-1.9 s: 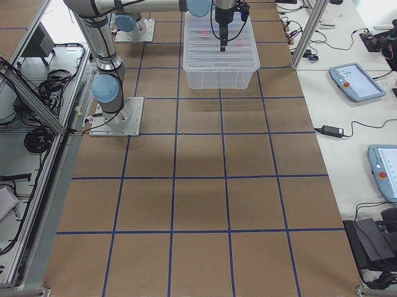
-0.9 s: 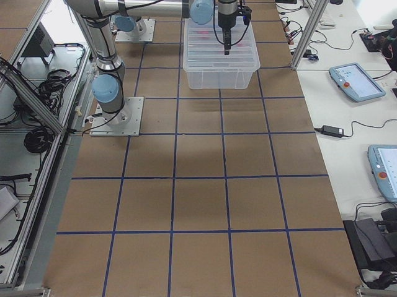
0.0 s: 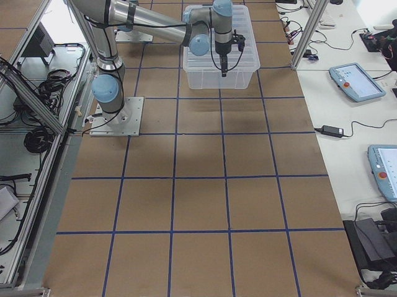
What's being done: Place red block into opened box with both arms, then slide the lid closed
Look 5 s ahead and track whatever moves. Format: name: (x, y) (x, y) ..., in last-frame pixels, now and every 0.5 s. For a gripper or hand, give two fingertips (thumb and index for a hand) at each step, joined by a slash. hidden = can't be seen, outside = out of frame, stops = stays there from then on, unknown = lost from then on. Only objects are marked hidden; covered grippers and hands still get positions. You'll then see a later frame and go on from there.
clear plastic box lid: (220, 37) (220, 40) (221, 48) (221, 57) (221, 59) stops
robot's left gripper: outside outside outside outside outside outside outside (217, 2)/(213, 7) (216, 10)/(212, 15) (214, 13)/(212, 17) (216, 6)/(215, 9)
robot's right gripper: (223, 64)/(224, 76) (223, 72)/(224, 82) (223, 80)/(223, 90) (223, 92)/(221, 102) (222, 98)/(218, 109) (221, 94)/(217, 105) (223, 59)/(220, 72) (219, 38)/(216, 50) stops

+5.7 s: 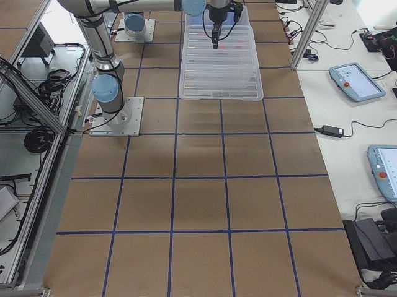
clear plastic box lid: (220, 62) (220, 62) (220, 62) (220, 62) (220, 62) (220, 62) (220, 62) (220, 62) (221, 56) (221, 51) (221, 46)
robot's left gripper: outside outside/(219, 2) (218, 14)/(217, 17) (214, 24)/(213, 27) (212, 30)/(211, 32) (216, 22)/(215, 29) (221, 1)/(219, 9) outside outside outside outside
robot's right gripper: (218, 36)/(215, 48) (218, 36)/(215, 48) (218, 36)/(215, 48) (220, 40)/(218, 53) (224, 58)/(223, 72) (218, 80)/(218, 95) (213, 100)/(213, 115) (210, 103)/(210, 118) (211, 97)/(212, 112) (213, 85)/(215, 98) (214, 73)/(216, 86)

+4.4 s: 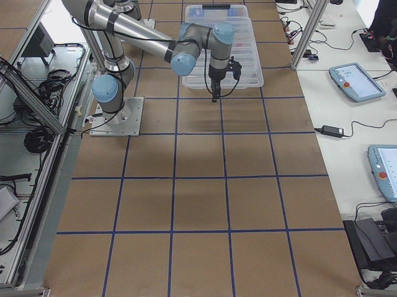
clear plastic box lid: (221, 52) (221, 48) (221, 43) (221, 39) stops
human hand: outside outside outside (391, 23)/(387, 24) (389, 23)/(385, 24) (383, 25)/(379, 25) (377, 27)/(372, 27) (373, 28)/(367, 28) stops
robot's right gripper: (213, 89)/(214, 102) (214, 75)/(216, 88) (214, 72)/(217, 84) (218, 57)/(220, 70) (216, 37)/(217, 49) stops

